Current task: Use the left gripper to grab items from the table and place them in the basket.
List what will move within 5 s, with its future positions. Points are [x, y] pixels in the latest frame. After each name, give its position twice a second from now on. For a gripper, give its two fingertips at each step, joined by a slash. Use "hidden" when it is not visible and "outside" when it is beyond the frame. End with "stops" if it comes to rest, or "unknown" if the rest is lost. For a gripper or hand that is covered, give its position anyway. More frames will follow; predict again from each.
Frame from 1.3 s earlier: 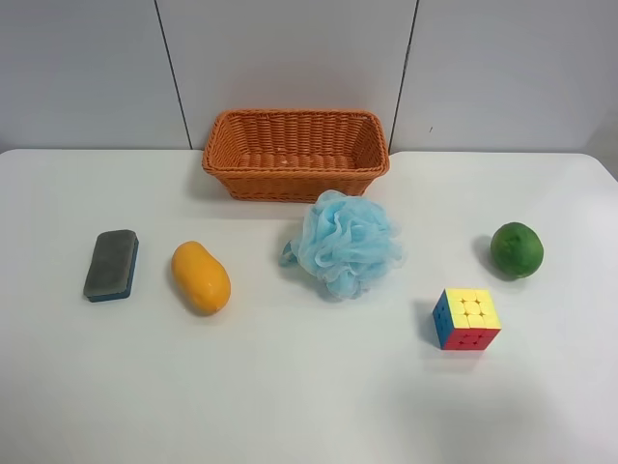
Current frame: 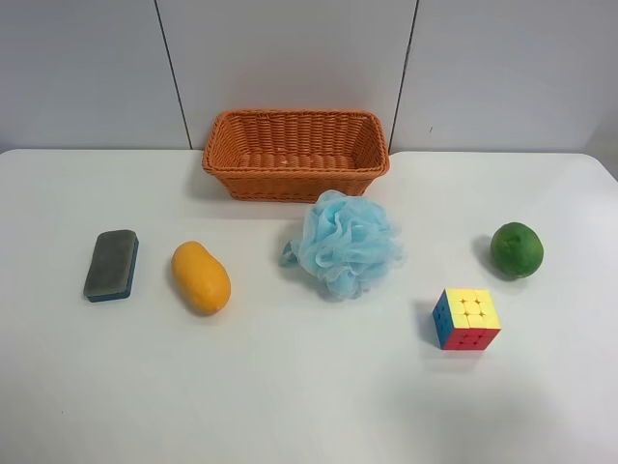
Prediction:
orange mango: [201, 277] [201, 277] [201, 277] [201, 277] [201, 277] [201, 277] [199, 248] [197, 217] [194, 186] [224, 163] [257, 141]
black robot gripper: outside outside outside [116, 234]/[205, 216] [144, 271]/[226, 252] [158, 288]/[235, 269] [162, 258]/[233, 243] [165, 225]/[229, 214] [169, 192]/[226, 186] [201, 164]/[253, 158] [235, 136]/[282, 131]

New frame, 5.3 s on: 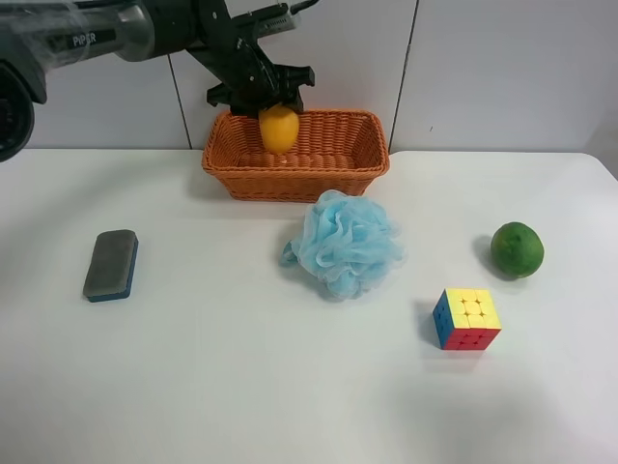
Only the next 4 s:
orange mango: [278, 127] [286, 149] [288, 156] stops
black robot gripper: [257, 118]/[300, 113] [252, 135]/[307, 127] [222, 123]/[287, 111] outside outside outside outside outside outside

